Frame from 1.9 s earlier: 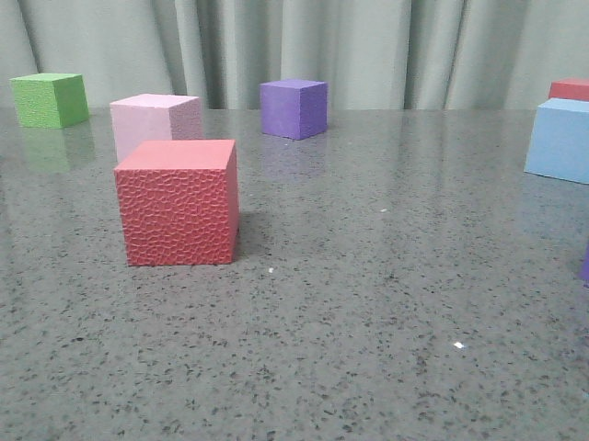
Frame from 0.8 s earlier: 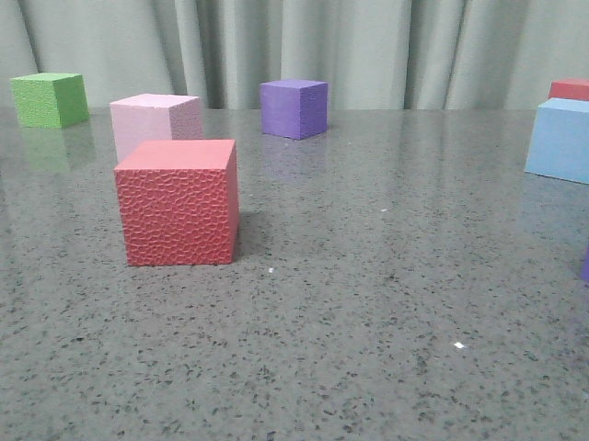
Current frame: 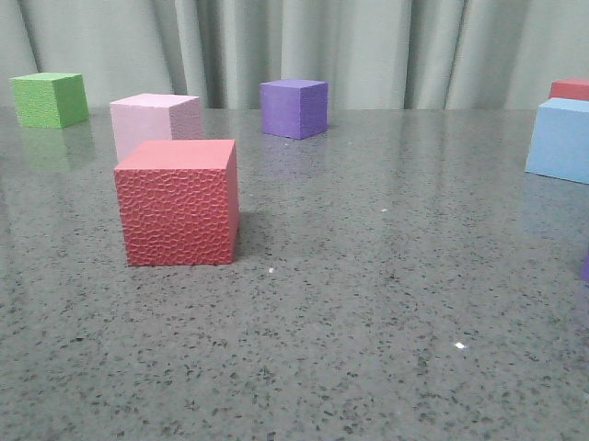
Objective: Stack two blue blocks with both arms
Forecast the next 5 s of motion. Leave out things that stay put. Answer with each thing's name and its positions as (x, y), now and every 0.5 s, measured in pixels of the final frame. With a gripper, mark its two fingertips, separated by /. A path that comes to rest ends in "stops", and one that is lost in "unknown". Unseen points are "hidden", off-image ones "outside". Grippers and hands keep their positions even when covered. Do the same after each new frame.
robot's right gripper: outside outside outside outside outside outside outside (584, 2)/outside outside (562, 63)/outside (550, 98)/outside

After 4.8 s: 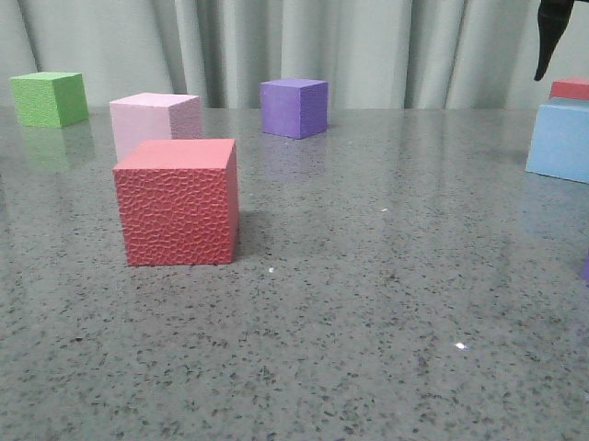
light blue foam block: (565, 141) (567, 141) (570, 141) (564, 131) (491, 83) (392, 81) (350, 108) (342, 129) (339, 141) stops
robot's right gripper: (557, 74)/outside (546, 114)/outside (553, 121)/outside (549, 118)/outside (467, 73)/(527, 83) (350, 48)/(404, 58) (318, 91)/(371, 98) (312, 124)/(364, 130) (306, 124)/(367, 132) (300, 95)/(369, 104) (334, 22)/(406, 25)

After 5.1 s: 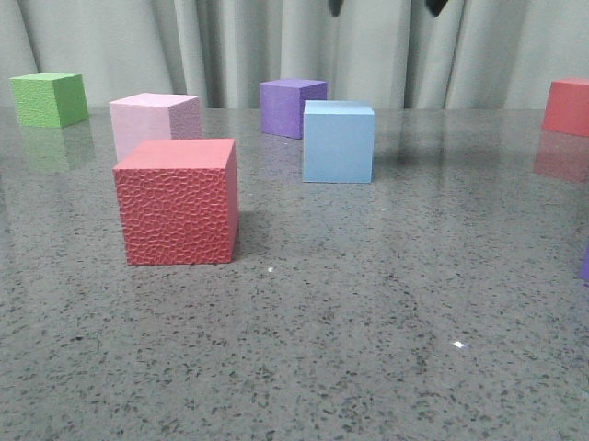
robot's right gripper: (351, 9)/(423, 11) outside outside outside outside outside outside stops

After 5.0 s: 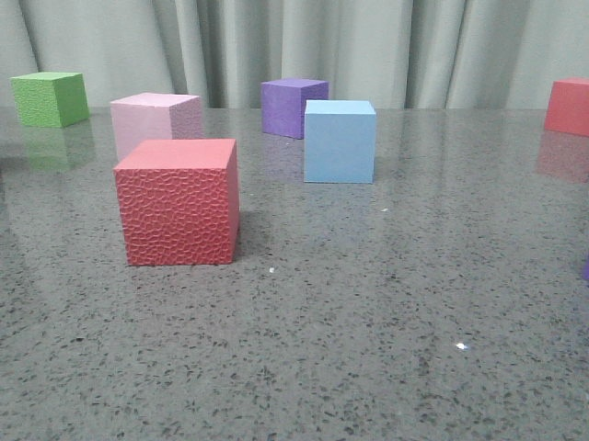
light blue foam block: hidden hidden hidden hidden (28, 57) (108, 1) (236, 0) (288, 0) (288, 1) (294, 0) (328, 1)

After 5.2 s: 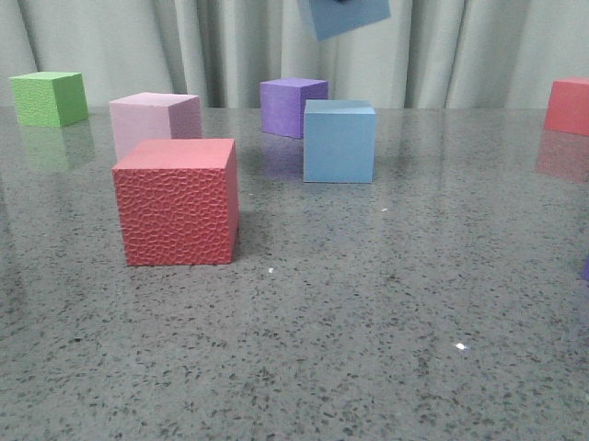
light blue foam block: (342, 1) (351, 16) (336, 21) (336, 35) (336, 55) (334, 58) (332, 59) (334, 59) (335, 59) stops
robot's left gripper: outside outside outside outside (321, 19)/(326, 34) (322, 18)/(325, 34) (322, 20)/(324, 36) (323, 19)/(325, 36) (325, 19)/(326, 35) (326, 27)/(328, 43) (326, 27)/(328, 44)

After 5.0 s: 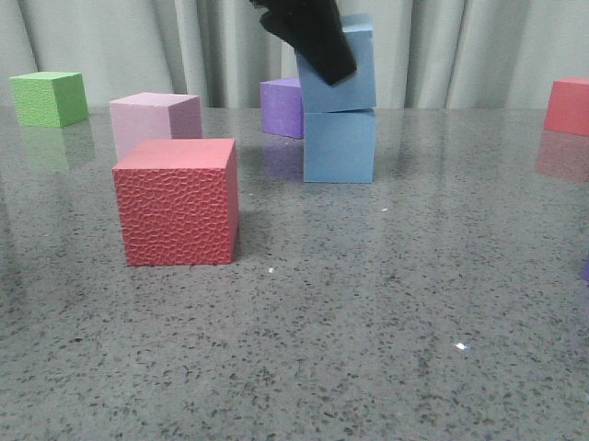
robot's left gripper: (326, 27)/(328, 44) (326, 25)/(328, 46) (329, 10)/(332, 36) outside outside outside outside outside outside outside outside

